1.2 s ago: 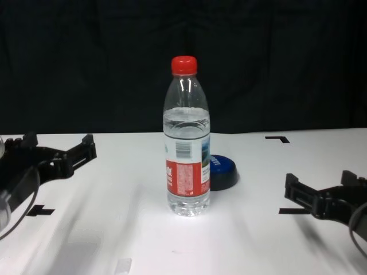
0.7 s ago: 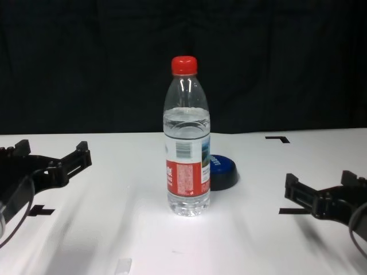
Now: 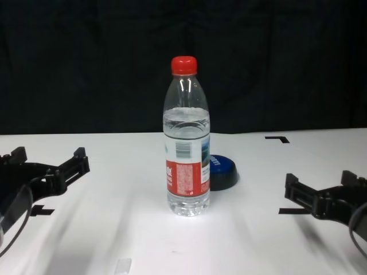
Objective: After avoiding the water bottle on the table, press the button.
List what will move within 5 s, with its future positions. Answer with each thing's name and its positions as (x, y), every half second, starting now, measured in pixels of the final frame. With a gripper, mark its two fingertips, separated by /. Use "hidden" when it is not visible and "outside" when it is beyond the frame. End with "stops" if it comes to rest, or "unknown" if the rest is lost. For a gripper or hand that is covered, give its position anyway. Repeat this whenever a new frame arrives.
right gripper: (290, 178)/(347, 174) (290, 178)/(347, 174) (289, 175)/(345, 171) (287, 172)/(344, 168) (285, 162)/(340, 157) (282, 147)/(336, 140) (278, 138)/(329, 131) (272, 134)/(322, 125) (259, 135)/(306, 126) (247, 135)/(291, 125) (238, 133)/(278, 123)

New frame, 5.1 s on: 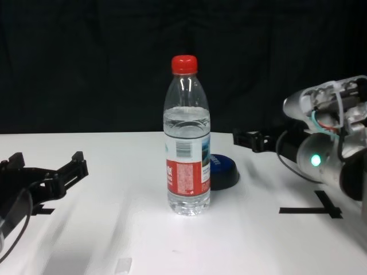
right gripper: (236, 133)/(276, 122) (223, 135)/(261, 123) (218, 139)/(256, 126) (219, 152)/(257, 139) (220, 153)/(259, 140) (226, 148)/(267, 136) (240, 134)/(284, 123) (254, 121)/(300, 111) (264, 131)/(313, 120) (265, 147)/(316, 137) (255, 167)/(307, 156)

